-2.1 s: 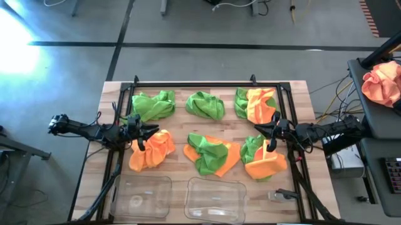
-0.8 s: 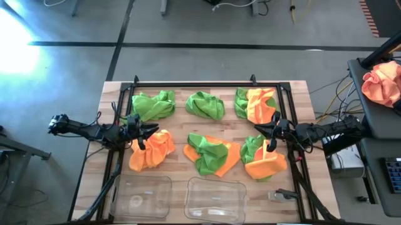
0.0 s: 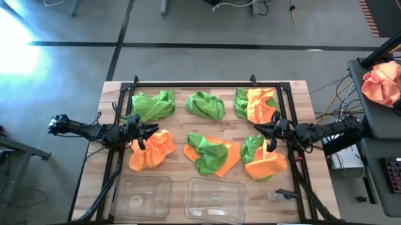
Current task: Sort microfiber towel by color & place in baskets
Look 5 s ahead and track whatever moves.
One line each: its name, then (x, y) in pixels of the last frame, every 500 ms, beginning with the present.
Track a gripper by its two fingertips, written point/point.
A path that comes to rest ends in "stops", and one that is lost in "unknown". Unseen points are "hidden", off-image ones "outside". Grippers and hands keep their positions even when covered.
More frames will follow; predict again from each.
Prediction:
robot's left gripper: (159, 126)/(159, 128) (158, 125)/(159, 127) (158, 124)/(159, 126) (158, 124)/(159, 126) (158, 124)/(159, 126) (158, 123)/(158, 124) (146, 114)/(146, 117) (142, 117)/(142, 121) (138, 127)/(136, 131) (146, 129)/(145, 133) (166, 130)/(165, 134)
robot's right gripper: (254, 127)/(254, 127) (254, 127)/(254, 127) (254, 127)/(254, 127) (254, 125)/(255, 125) (254, 125)/(255, 125) (257, 122)/(257, 121) (257, 118)/(257, 118) (258, 116)/(258, 116) (260, 115)/(260, 114) (258, 116)/(258, 116) (264, 122)/(264, 121)

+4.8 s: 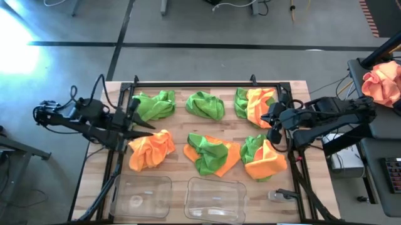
robot's left gripper: (158, 131)/(156, 135) (175, 126)/(174, 130) (184, 130)/(183, 135) (181, 125)/(180, 129) (187, 123)/(185, 126) (193, 122)/(193, 124) (197, 120)/(197, 123) (202, 131)/(202, 135) (209, 138)/(208, 143) (209, 141)/(208, 146) (208, 142)/(208, 146)

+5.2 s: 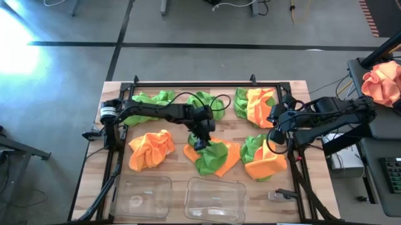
green microfiber towel: (209, 154) (209, 154) (209, 154) (209, 154) (207, 151) (203, 146) (193, 146) (180, 162) (164, 173) (160, 202) (160, 199)
robot's left gripper: (211, 141)/(210, 146) (209, 136)/(210, 141) (211, 139)/(211, 141) (211, 141)/(211, 141) (216, 134)/(216, 134) (201, 130)/(201, 130) (188, 135)/(188, 135) (173, 151)/(173, 151) (153, 172)/(153, 172) (141, 195)/(141, 195) (133, 187)/(133, 187)
robot's right gripper: (267, 120)/(267, 119) (267, 120)/(267, 119) (267, 120)/(267, 119) (267, 120)/(267, 119) (267, 120)/(267, 119) (267, 119)/(267, 119) (267, 119)/(267, 119) (265, 119)/(265, 118) (261, 121)/(262, 121) (258, 124)/(259, 124) (258, 127)/(259, 127)

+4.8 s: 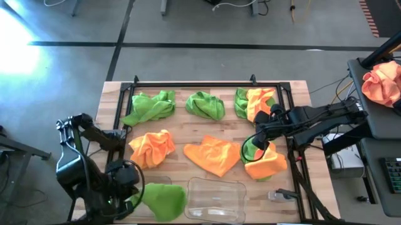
robot's left gripper: (137, 191)/(137, 191) (131, 180)/(131, 180) (134, 190)/(134, 191) (135, 190)/(138, 195) (152, 162)/(156, 168) (157, 146)/(161, 152) (145, 136)/(149, 141) (140, 128)/(143, 132) (144, 141)/(146, 145) (142, 142)/(146, 147) (144, 138)/(147, 144)
robot's right gripper: (258, 127)/(258, 127) (259, 129)/(259, 129) (259, 129)/(259, 129) (259, 129)/(259, 129) (258, 130)/(259, 129) (258, 130)/(258, 129) (256, 130)/(257, 129) (246, 131)/(246, 130) stops

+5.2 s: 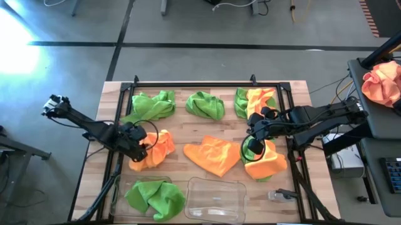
orange microfiber towel: (150, 151) (149, 152) (149, 154) (162, 156) (179, 158) (195, 161) (203, 181) (203, 200) (217, 194) (220, 201) (217, 198)
robot's left gripper: (144, 138)/(148, 145) (151, 146)/(155, 153) (155, 153)/(156, 155) (164, 149)/(164, 149) (183, 146)/(183, 146) (200, 156)/(200, 156) (203, 181)/(203, 181) (195, 202)/(195, 202) (218, 200)/(218, 200) (220, 199)/(220, 204) (210, 185)/(211, 192)

